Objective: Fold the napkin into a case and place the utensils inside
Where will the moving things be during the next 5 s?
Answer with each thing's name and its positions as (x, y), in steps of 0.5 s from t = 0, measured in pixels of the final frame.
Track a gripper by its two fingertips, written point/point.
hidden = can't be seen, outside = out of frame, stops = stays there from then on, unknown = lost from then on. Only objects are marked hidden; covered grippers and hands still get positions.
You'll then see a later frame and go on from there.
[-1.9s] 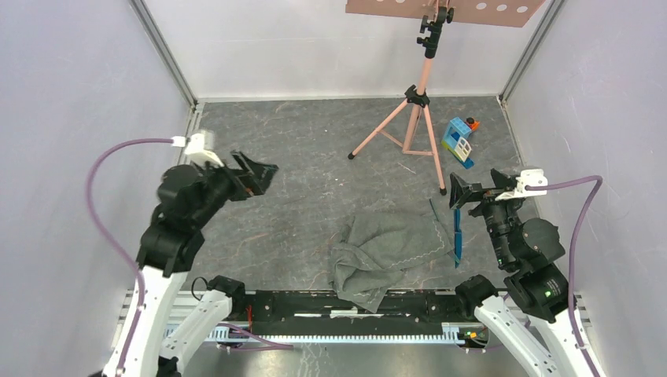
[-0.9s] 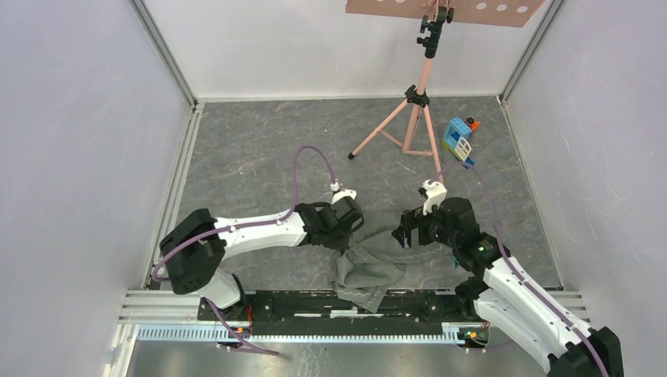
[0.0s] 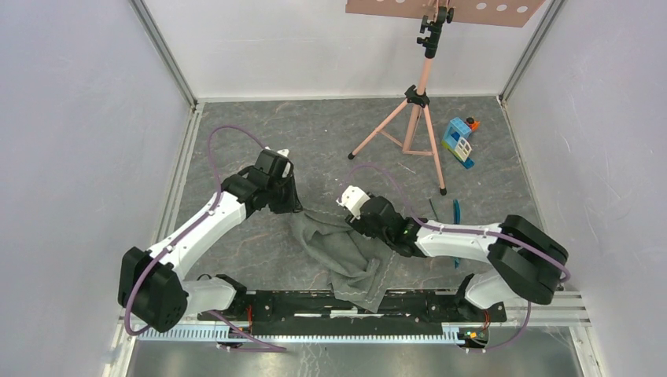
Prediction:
grey-green cloth napkin: (345, 251) (340, 245) (328, 227) (317, 210) (306, 192) (309, 189) (306, 190) (281, 198) (283, 198) (291, 200) (295, 202)
robot's left gripper: (301, 208)/(301, 208) (290, 193)/(290, 193) (219, 149)/(219, 149) (204, 132)/(204, 132) (220, 115)/(244, 111) (245, 169)/(269, 156) (239, 214)/(257, 195) (208, 231)/(224, 209) (244, 195)/(261, 176) (259, 194)/(278, 177) (262, 204)/(282, 190)
robot's right gripper: (361, 221)/(372, 208) (358, 206)/(358, 206) (312, 176)/(312, 176) (307, 139)/(307, 139) (323, 118)/(342, 102) (322, 162)/(346, 145) (327, 194)/(349, 180) (338, 195)/(361, 181) (342, 210)/(353, 203) (356, 209)/(368, 205) (353, 222)/(372, 212)

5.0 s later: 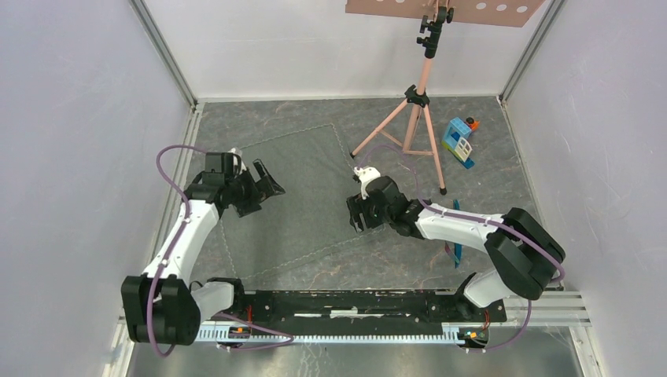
robot's left gripper: (262, 206)/(283, 191) (254, 249)/(273, 229) (245, 256)/(264, 234) (245, 229)/(265, 209) (256, 247)/(276, 230) (257, 272)/(268, 258) (274, 285)/(284, 274) (273, 288)/(281, 276) (273, 287)/(281, 275) (278, 272)/(278, 272) (267, 213)/(267, 213)
robot's right gripper: (352, 220)/(370, 211) (365, 209)/(389, 209) (377, 225)/(399, 230) (378, 228)/(396, 232) (386, 227)/(386, 227) (396, 210)/(396, 210) (396, 197)/(396, 197) (397, 195)/(397, 195) (397, 195)/(397, 195) (394, 195)/(394, 195) (372, 183)/(372, 183)

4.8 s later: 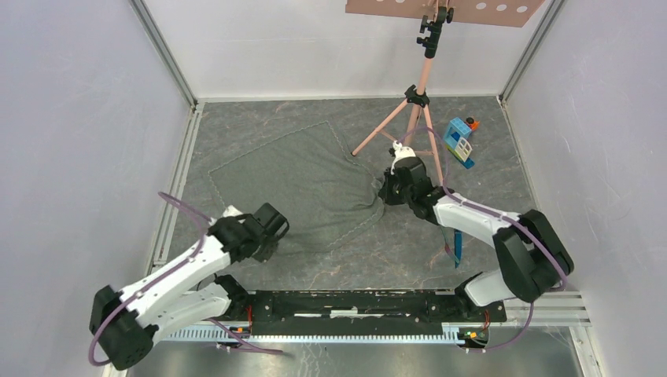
grey-green cloth napkin: (296, 193) (293, 210) (290, 227) (313, 219) (317, 211) (317, 206) (315, 210) (313, 213) stops
robot's left gripper: (273, 247)/(273, 247) (229, 171)/(229, 171) (174, 151)/(174, 151) (241, 129)/(241, 129) (266, 141)/(266, 141) (255, 178)/(255, 178) (241, 211)/(241, 211) (236, 218)/(236, 218) (232, 223)/(232, 223) stops
robot's right gripper: (381, 192)/(381, 192) (366, 163)/(366, 163) (412, 162)/(412, 162) (394, 144)/(394, 144) (396, 147)/(396, 147) (378, 190)/(378, 190) (374, 232)/(374, 232) (369, 247)/(369, 247) (367, 253)/(367, 253) stops

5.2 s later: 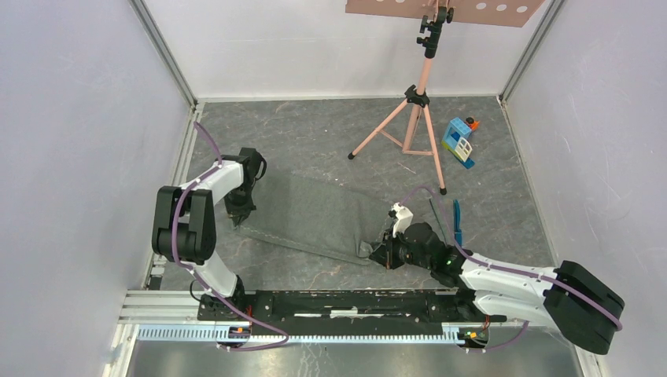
robot's left gripper: (236, 224)/(236, 224) (231, 210)/(248, 204) (268, 191)/(283, 183) (250, 177)/(267, 168) (244, 172)/(259, 165) (250, 171)/(257, 168) (253, 168)/(254, 168) (253, 168)/(253, 168) (254, 169)/(254, 169) (249, 175)/(256, 172) (249, 175)/(256, 172)
robot's right gripper: (370, 255)/(371, 255) (372, 249)/(395, 237) (383, 217)/(402, 214) (385, 214)/(399, 213) (384, 217)/(399, 217) (386, 216)/(398, 216) (393, 212)/(393, 212) (399, 202)/(399, 202) (399, 201)/(401, 201) (392, 204)/(400, 203) (391, 205)/(397, 205)

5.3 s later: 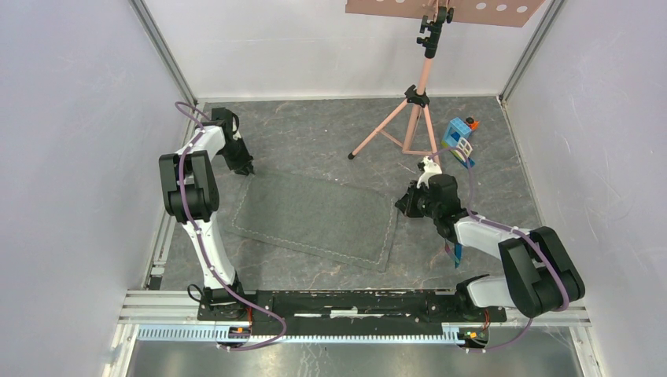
robot's left gripper: (251, 174)/(253, 173) (251, 174)/(251, 174) (249, 174)/(251, 173) (247, 176)/(252, 173) (248, 175)/(249, 175) (248, 175)/(248, 175) (227, 176)/(242, 168) (259, 179)/(268, 170) (248, 181)/(262, 167) (247, 193)/(262, 177) (231, 196)/(251, 179)
robot's right gripper: (397, 203)/(397, 203) (404, 197)/(404, 197) (395, 198)/(402, 198) (392, 201)/(397, 201) (396, 198)/(396, 198) (397, 198)/(397, 198) (395, 196)/(409, 195) (382, 201)/(390, 200) (386, 187)/(399, 184) (357, 216)/(369, 210) (371, 229)/(385, 223)

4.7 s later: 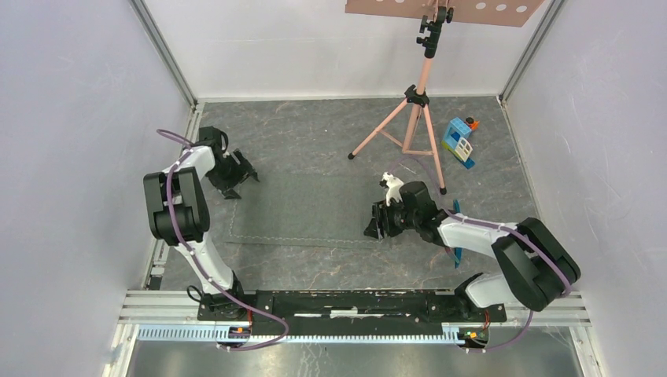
grey-green cloth napkin: (312, 210) (312, 211) (319, 212) (321, 211) (319, 210) (317, 213) (317, 217) (325, 222) stops
robot's left gripper: (240, 196)/(257, 181) (237, 205)/(256, 187) (234, 227)/(252, 207) (250, 194)/(265, 174) (248, 186)/(262, 167) (271, 204)/(289, 188) (267, 231)/(286, 214) (277, 218)/(296, 205) (284, 214)/(304, 207) (288, 217)/(308, 211) (288, 217)/(308, 211)
robot's right gripper: (365, 232)/(377, 227) (360, 216)/(373, 210) (376, 216)/(390, 212) (357, 189)/(371, 185) (367, 191)/(381, 187) (350, 223)/(365, 215) (360, 231)/(375, 223) (375, 203)/(398, 195) (388, 200)/(407, 196) (390, 202)/(405, 199) (391, 199)/(392, 198)

